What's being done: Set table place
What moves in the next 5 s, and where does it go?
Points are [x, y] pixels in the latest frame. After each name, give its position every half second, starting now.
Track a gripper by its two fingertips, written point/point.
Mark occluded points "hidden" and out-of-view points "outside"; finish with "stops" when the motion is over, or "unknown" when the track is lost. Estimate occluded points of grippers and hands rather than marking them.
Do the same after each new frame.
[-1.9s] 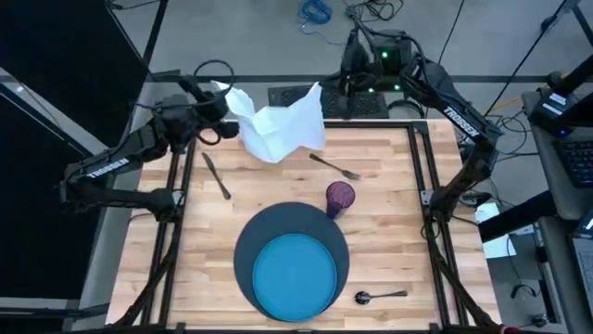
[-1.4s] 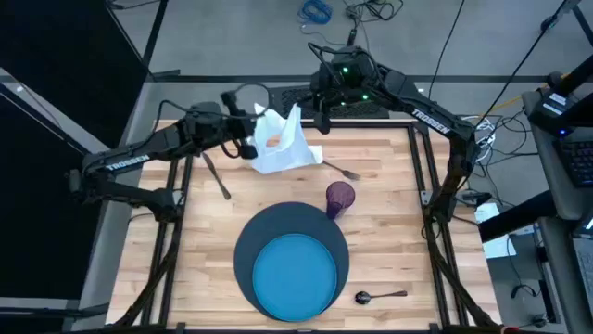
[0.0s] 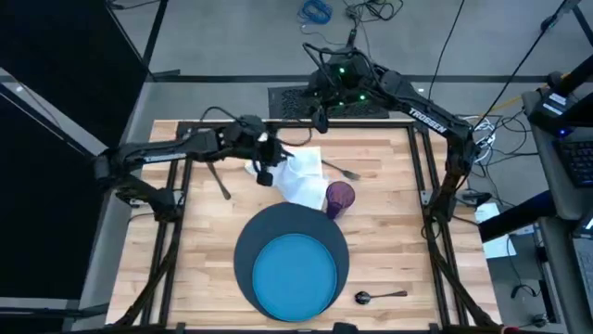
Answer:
white cloth napkin: [295, 174] [290, 180] [287, 187] [288, 189] [287, 194] [287, 199] stops
left gripper: [293, 154]/[293, 157] [284, 189]/[280, 198] [273, 205]/[267, 219] [279, 211]/[274, 219] [282, 219]/[278, 229] [275, 210]/[270, 223] [259, 191]/[257, 205] [242, 172]/[244, 182] [229, 156]/[234, 164] stops
right gripper: [298, 96]/[309, 112] [330, 83]/[341, 102] [333, 83]/[345, 102] [331, 86]/[342, 104] [331, 86]/[342, 104] [318, 93]/[330, 112] [298, 108]/[310, 128] [279, 125]/[290, 147] [262, 142]/[273, 164] [259, 154]/[268, 173] [256, 162]/[264, 177]

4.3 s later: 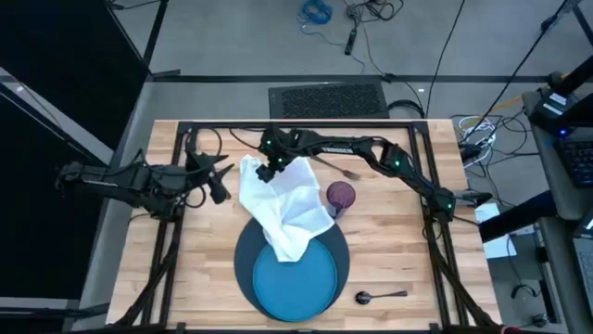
left gripper: [229, 156]/[234, 164] [229, 156]/[234, 164] [229, 157]/[234, 165] [230, 157]/[234, 165] [230, 158]/[235, 165] [230, 158]/[235, 166] [230, 158]/[235, 166] [230, 158]/[235, 166] [232, 163]/[237, 172] [240, 181]/[242, 191] [257, 214]/[256, 233]
right gripper: [259, 151]/[270, 171] [257, 160]/[265, 177] [256, 165]/[262, 176] [255, 169]/[259, 174] [258, 166]/[261, 169] [263, 160]/[265, 163] [269, 154]/[272, 157] [276, 149]/[281, 154] [278, 147]/[287, 160] [281, 150]/[291, 166] [295, 179]/[302, 198]

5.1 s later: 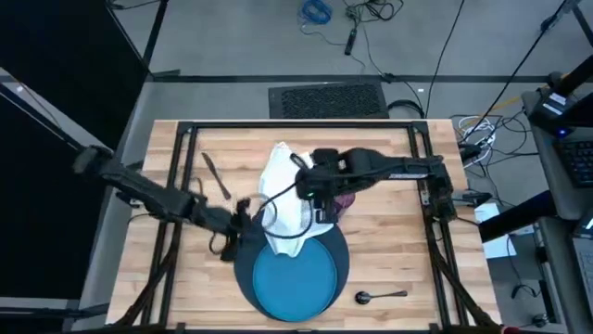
left gripper: [258, 218]/[258, 238] [261, 237]/[252, 259] [263, 237]/[253, 259] [267, 240]/[256, 262] [270, 241]/[258, 261] [270, 240]/[260, 260] [271, 237]/[266, 256] [272, 234]/[271, 252] [275, 244]/[265, 266] [281, 243]/[272, 263] [278, 244]/[272, 259]
right gripper: [296, 183]/[303, 202] [342, 154]/[347, 174] [341, 159]/[344, 179] [338, 164]/[336, 184] stops

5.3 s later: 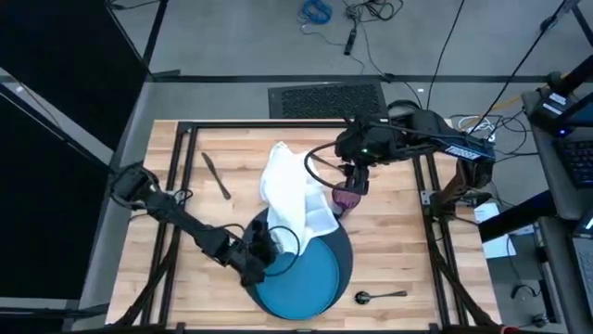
white cloth napkin: [295, 199] [295, 199] [295, 199] [295, 199] [295, 199] [295, 199] [295, 199] [289, 195] [271, 192] [262, 183] [266, 163]
blue plate: [297, 276] [292, 271] stops
left gripper: [277, 245]/[271, 256] [270, 239]/[266, 247] [266, 233]/[263, 240] [269, 231]/[264, 242] [275, 230]/[270, 248] [279, 233]/[273, 245] [279, 232]/[277, 237] [277, 222]/[276, 225] [257, 181]/[257, 184] [248, 155]/[249, 159] [247, 134]/[248, 138]
right gripper: [337, 166]/[336, 186] [336, 165]/[336, 185] [335, 164]/[335, 184] [335, 164]/[335, 184] [335, 164]/[335, 184] [335, 164]/[335, 184] [335, 164]/[335, 184] [336, 162]/[336, 182] [306, 174]/[307, 190] [285, 178]/[285, 194] [277, 173]/[276, 188]

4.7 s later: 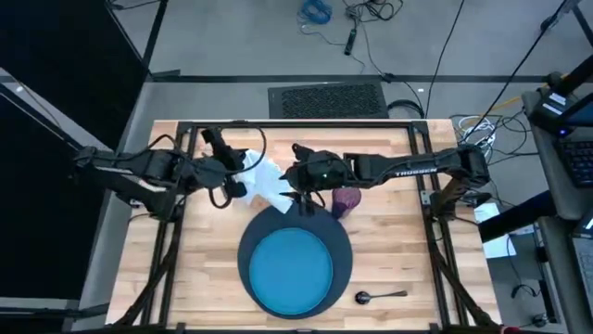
white cloth napkin: [261, 178] [269, 152] [263, 140] [259, 132] [259, 127] [256, 129] [240, 132] [228, 142] [250, 137] stops
left gripper: [247, 149]/[248, 153] [246, 124]/[247, 128] [245, 112]/[246, 115] [241, 99]/[243, 101] [237, 92]/[239, 95] [240, 95]/[241, 98] [211, 99]/[213, 101] [211, 108]/[212, 111] [218, 100]/[220, 103] [222, 99]/[224, 102] [224, 101]/[226, 104]
right gripper: [279, 178]/[279, 194] [276, 169]/[274, 184] [270, 155]/[267, 167] [267, 145]/[263, 157] [267, 141]/[263, 153] [267, 143]/[262, 154] [279, 153]/[276, 164] [311, 156]/[306, 169] [303, 158]/[295, 171] [298, 158]/[290, 171] [296, 158]/[290, 171]

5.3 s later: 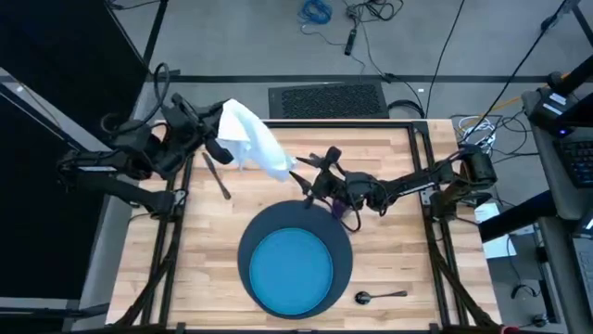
white cloth napkin: [250, 139] [254, 141] [261, 142] [265, 143] [268, 146] [273, 148] [272, 151] [273, 151] [275, 156] [278, 157] [280, 158]
left gripper: [226, 102]/[228, 105] [239, 102]/[241, 105] [242, 103]/[244, 106] [248, 107]/[250, 109] [250, 108]/[252, 110] [254, 112]/[255, 115] [255, 114]/[256, 117] [256, 115]/[257, 118] [259, 122]/[260, 128] [262, 129]/[261, 138] [264, 135]/[262, 148]
right gripper: [296, 158]/[289, 171] [295, 156]/[289, 170] [294, 163]/[288, 177] [296, 160]/[287, 173] [298, 152]/[295, 171] [306, 148]/[302, 168] [309, 154]/[304, 167] [309, 152]/[304, 165] [309, 154]/[304, 167] [307, 149]/[304, 161] [306, 143]/[305, 154]

